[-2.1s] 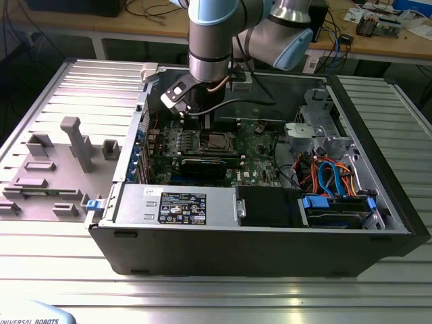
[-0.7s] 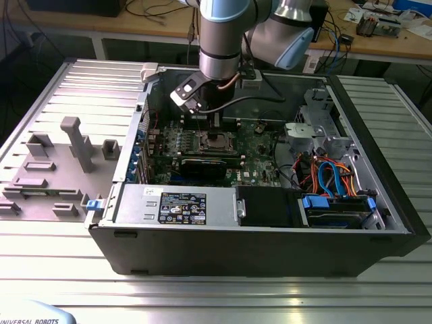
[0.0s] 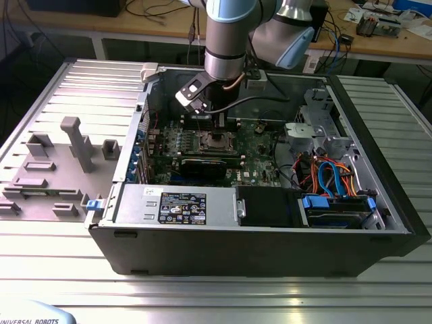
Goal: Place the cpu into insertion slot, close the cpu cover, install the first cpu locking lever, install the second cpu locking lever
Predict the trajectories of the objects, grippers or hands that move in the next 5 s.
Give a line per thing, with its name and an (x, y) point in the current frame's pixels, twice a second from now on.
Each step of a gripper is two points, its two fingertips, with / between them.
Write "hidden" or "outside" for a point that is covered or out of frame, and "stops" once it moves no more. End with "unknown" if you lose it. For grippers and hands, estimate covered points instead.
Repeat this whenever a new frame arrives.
gripper: (216, 138)/(216, 138) (216, 138)/(216, 138) (217, 138)/(217, 137) (217, 136)/(217, 136) (217, 136)/(217, 135) (217, 135)/(217, 135) (217, 135)/(217, 135) (217, 132)/(217, 132) (218, 126)/(218, 126) (219, 122)/(219, 122) (219, 120)/(219, 120)

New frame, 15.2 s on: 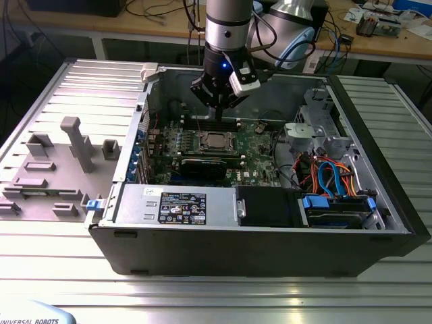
gripper: (218, 119)/(218, 119) (218, 119)/(218, 119) (217, 119)/(217, 119) (215, 119)/(215, 119) (213, 119)/(212, 119) (208, 119)/(207, 119) (205, 119)/(205, 119) (205, 119)/(205, 119) (205, 119)/(205, 119) (204, 119)/(203, 119) (200, 119)/(200, 119)

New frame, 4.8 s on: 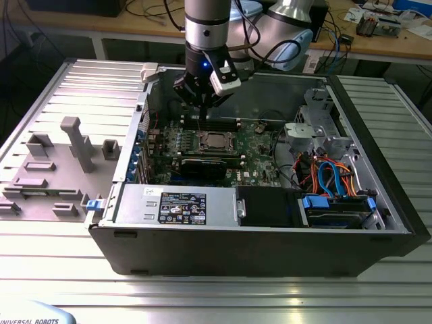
gripper: (202, 119)/(202, 119) (198, 119)/(198, 119) (197, 119)/(197, 119) (197, 119)/(197, 119) (197, 119)/(197, 119) (195, 119)/(195, 119) (190, 119)/(190, 119) (190, 116)/(190, 116) (190, 114)/(190, 114) (193, 114)/(193, 114) (197, 114)/(197, 114)

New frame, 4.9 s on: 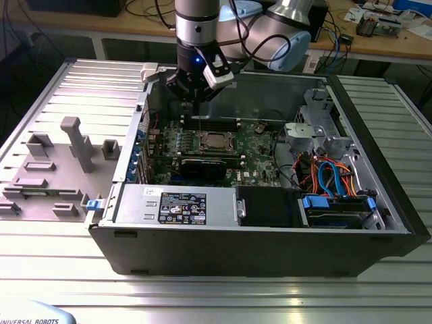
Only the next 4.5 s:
metal CPU locking lever: (200, 120) (200, 120) (201, 120) (204, 122) (212, 125) stops

